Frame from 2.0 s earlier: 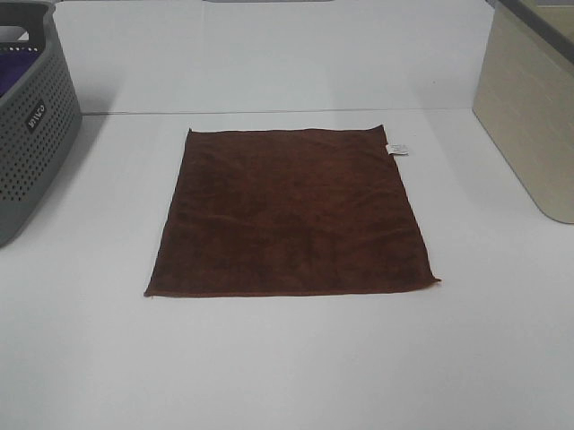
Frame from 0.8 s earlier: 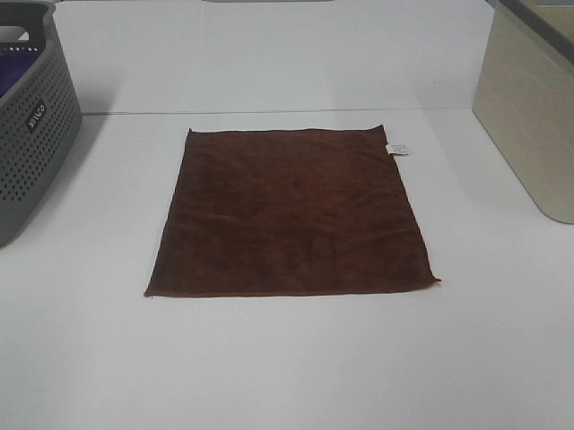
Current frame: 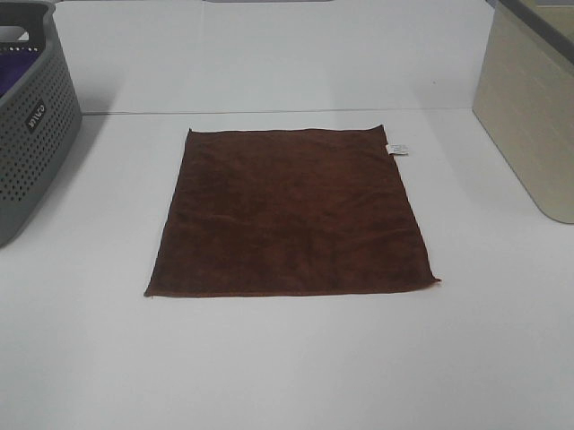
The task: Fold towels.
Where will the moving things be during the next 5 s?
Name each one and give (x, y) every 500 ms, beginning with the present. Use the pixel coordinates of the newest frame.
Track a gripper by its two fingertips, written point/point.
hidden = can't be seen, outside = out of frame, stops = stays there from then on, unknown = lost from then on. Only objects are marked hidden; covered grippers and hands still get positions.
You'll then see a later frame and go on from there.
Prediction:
left gripper: outside outside outside outside outside outside outside (77, 218)/(18, 246) (110, 222)/(60, 255) (143, 226)/(102, 263) (191, 240)/(154, 273)
right gripper: outside outside outside outside outside outside outside (522, 156)/(560, 184) (481, 192)/(522, 220) (441, 227)/(483, 256) (381, 240)/(426, 264)

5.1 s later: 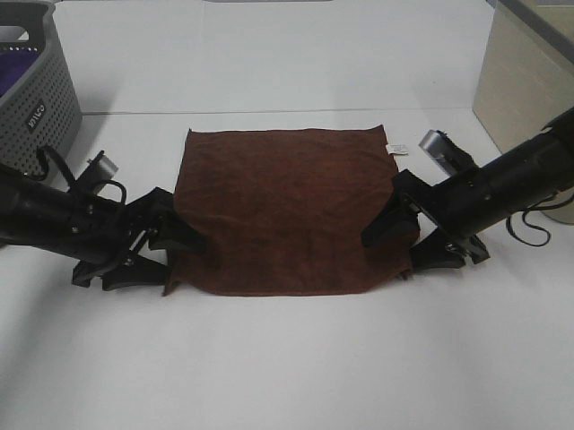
brown towel: (289, 214) (288, 216) (287, 234) (285, 233) (286, 213) (287, 201) (286, 196) (286, 199) (288, 202) (290, 202) (281, 200)
left gripper: (205, 245)/(169, 276) (194, 278)/(183, 288) (174, 305)/(162, 315) (169, 278)/(158, 288) (188, 201)/(180, 209) (199, 163)/(191, 169) (199, 148)/(192, 154) (197, 162)/(189, 169) (207, 172)/(175, 185) (210, 173)/(156, 188) (196, 170)/(154, 183)
right gripper: (362, 240)/(409, 262) (374, 270)/(393, 277) (394, 291)/(407, 298) (399, 261)/(410, 268) (383, 180)/(392, 187) (374, 155)/(382, 162) (368, 157)/(376, 163) (369, 167)/(379, 173) (359, 168)/(390, 182) (366, 161)/(418, 179) (380, 159)/(437, 175)

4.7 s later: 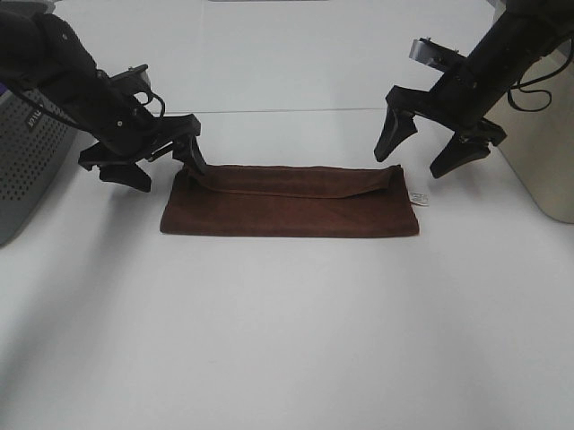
brown towel: (290, 202) (274, 198) (247, 192) (244, 183) (267, 190) (275, 194) stops
left gripper: (205, 174)/(150, 188) (188, 167)/(158, 178) (164, 153)/(157, 161) (200, 110)/(193, 118) (277, 141)/(269, 148) (317, 145)/(289, 166) (275, 91)/(234, 117) (219, 105)/(176, 121) (209, 96)/(164, 109) (200, 87)/(152, 97) (193, 80)/(143, 89)
right gripper: (378, 158)/(434, 174) (382, 161)/(439, 176) (386, 164)/(444, 177) (386, 164)/(444, 177) (386, 164)/(444, 177) (378, 160)/(435, 176) (331, 125)/(376, 160) (258, 97)/(301, 137) (291, 104)/(338, 135) (323, 111)/(376, 133) (369, 134)/(422, 152)

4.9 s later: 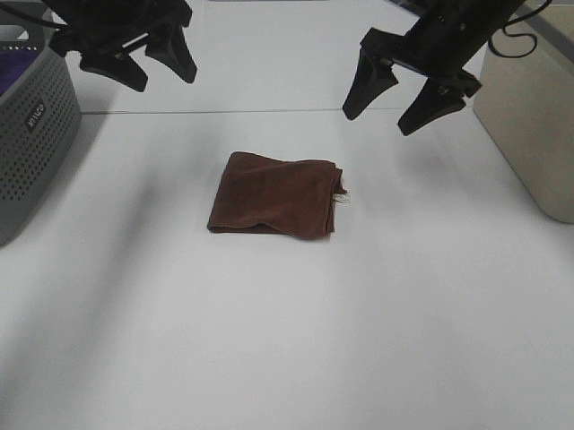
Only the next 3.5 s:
right gripper: (347, 116)/(403, 132) (430, 184)/(474, 208) (512, 252)/(545, 285) (560, 303)/(572, 339) outside outside outside outside

